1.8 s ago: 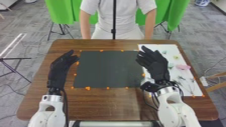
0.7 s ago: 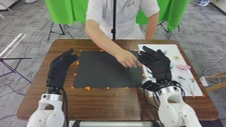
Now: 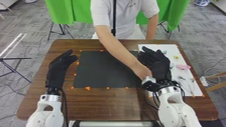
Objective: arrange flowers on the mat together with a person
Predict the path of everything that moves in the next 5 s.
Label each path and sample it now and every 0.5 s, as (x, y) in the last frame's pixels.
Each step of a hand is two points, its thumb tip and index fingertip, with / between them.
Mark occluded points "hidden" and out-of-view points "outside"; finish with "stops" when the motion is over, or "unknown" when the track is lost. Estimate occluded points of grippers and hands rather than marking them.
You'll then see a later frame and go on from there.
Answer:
green leafy sprig: hidden (121, 64) (89, 76) stops
left black-gloved robot hand: (71, 50)/(76, 56) (70, 52)/(75, 57) (69, 52)/(73, 58) (68, 52)/(73, 57) (68, 51)/(73, 56) (68, 50)/(73, 56) (68, 51)/(73, 56) (67, 51)/(72, 57) (66, 51)/(71, 57) stops
right black-gloved robot hand: (143, 47)/(139, 53) (140, 49)/(137, 54) (139, 50)/(137, 54) (139, 49)/(136, 54) (139, 48)/(135, 53) (138, 48)/(135, 53) (138, 49)/(135, 53) (143, 45)/(140, 51) (159, 50)/(158, 54) (178, 79)/(184, 78) (180, 81)/(186, 80)
person's bare hand: (154, 77)/(151, 81) (119, 55)/(122, 59) (95, 67)/(92, 73) (97, 67)/(92, 74) (98, 68)/(92, 75) (98, 61)/(91, 66) (98, 47)/(92, 52) (99, 37)/(95, 40) outside outside outside

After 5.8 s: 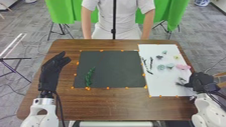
branched sprig with yellow-green tufts: (187, 85) (159, 71) (133, 61) (114, 71) (106, 77) (105, 76) (103, 75) (104, 76) stops
left black-gloved robot hand: (64, 52)/(69, 58) (65, 52)/(70, 58) (66, 52)/(71, 58) (67, 54)/(71, 59) (67, 55)/(72, 60) (68, 55)/(72, 60) (68, 55)/(73, 60) (69, 54)/(73, 60) (69, 54)/(73, 59) (69, 54)/(73, 60) (69, 56)/(74, 61)
right black-gloved robot hand: (184, 85)/(189, 83) (158, 72)/(162, 70) (133, 62)/(137, 61) (114, 72)/(118, 69) (105, 77)/(109, 74) (104, 76)/(108, 73) (104, 71)/(109, 68) (109, 64)/(114, 60) (131, 56)/(131, 56) (162, 49)/(155, 55) (163, 49)/(156, 55)

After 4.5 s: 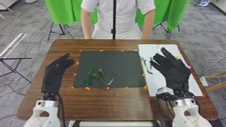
dark green forked sprig: (148, 66) (148, 66) (148, 66) (143, 65) (137, 70) (130, 74) (126, 77) stops
right black-gloved robot hand: (162, 49)/(155, 55) (163, 49)/(156, 55) (162, 52)/(156, 56) (160, 54)/(155, 58) (158, 53)/(154, 58) (157, 53)/(153, 58) (156, 53)/(152, 57) (155, 53)/(152, 56) (159, 59)/(162, 52) (157, 65)/(161, 57) (156, 67)/(160, 59)
person's bare hand: outside (100, 33)/(98, 37) (145, 56)/(144, 60) (141, 55)/(139, 60) (135, 59)/(132, 63) (128, 63)/(126, 66) (125, 65)/(121, 68) outside outside outside outside

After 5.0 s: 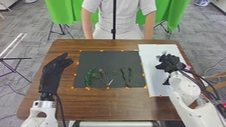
light blue flower: hidden hidden hidden (125, 49) (90, 59) (74, 70) (74, 72) (76, 72) (78, 73) stops
left black-gloved robot hand: (67, 53)/(71, 59) (66, 53)/(71, 59) (60, 54)/(65, 60) (50, 55)/(55, 61) (45, 57)/(51, 62) (48, 55)/(53, 61) (49, 55)/(54, 61) stops
right black-gloved robot hand: (156, 67)/(160, 59) (157, 70)/(160, 65) (147, 65)/(149, 60) (129, 53)/(130, 48) (91, 61)/(89, 55) (74, 70)/(69, 65) (73, 72)/(69, 67) (75, 73)/(71, 68) (76, 73)/(73, 68) (77, 73)/(73, 69) (78, 74)/(74, 70)

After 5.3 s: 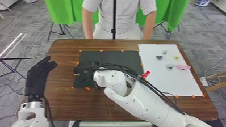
pale mint flower: (170, 66) (170, 66) (170, 66) (170, 66) hidden hidden hidden hidden hidden (114, 52) (97, 61)
left black-gloved robot hand: (49, 56)/(55, 62) (49, 56)/(55, 62) (49, 56)/(55, 62) (54, 57)/(59, 62) (64, 57)/(68, 63) (66, 56)/(70, 62) stops
right black-gloved robot hand: (78, 74)/(74, 71) (80, 75)/(76, 70) (79, 76)/(73, 68) (95, 44)/(95, 38) (150, 25)/(146, 34) (160, 39)/(155, 46) (166, 48)/(159, 54) (165, 49)/(159, 55) (164, 50)/(158, 56) (164, 51)/(158, 56) (163, 51)/(157, 57)
person's bare hand: outside outside outside outside outside outside outside outside (169, 64)/(168, 68) (124, 52)/(123, 56) (96, 58)/(95, 62)

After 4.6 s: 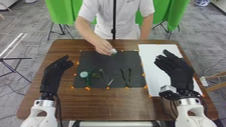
pale mint flower: (114, 52) (93, 63) (92, 64) (91, 64) (90, 65) (90, 65) (90, 65) (90, 65) (90, 65) (90, 65) hidden
pink flower: hidden (183, 67) (183, 67) (183, 67) (183, 67) (183, 67) (183, 67) (185, 68) (177, 58) (119, 49) (88, 66)
left black-gloved robot hand: (68, 56)/(72, 61) (66, 57)/(70, 62) (64, 57)/(69, 62) (62, 57)/(67, 62) (61, 57)/(65, 62) (61, 57)/(65, 62) (60, 57)/(65, 62) (60, 57)/(65, 62) (55, 56)/(60, 62) (54, 59)/(58, 64) (56, 59)/(60, 64)
right black-gloved robot hand: (164, 51)/(158, 56) (162, 52)/(157, 57) (167, 52)/(164, 52) (171, 52)/(170, 47) (176, 52)/(177, 43) (180, 61)/(183, 52) (180, 68)/(183, 62) (183, 72)/(184, 66) (176, 62)/(176, 56) (122, 51)/(120, 45) (87, 64)/(88, 60)
person's bare hand: (113, 49)/(112, 53) (92, 60)/(90, 64) outside outside outside outside outside outside outside outside outside

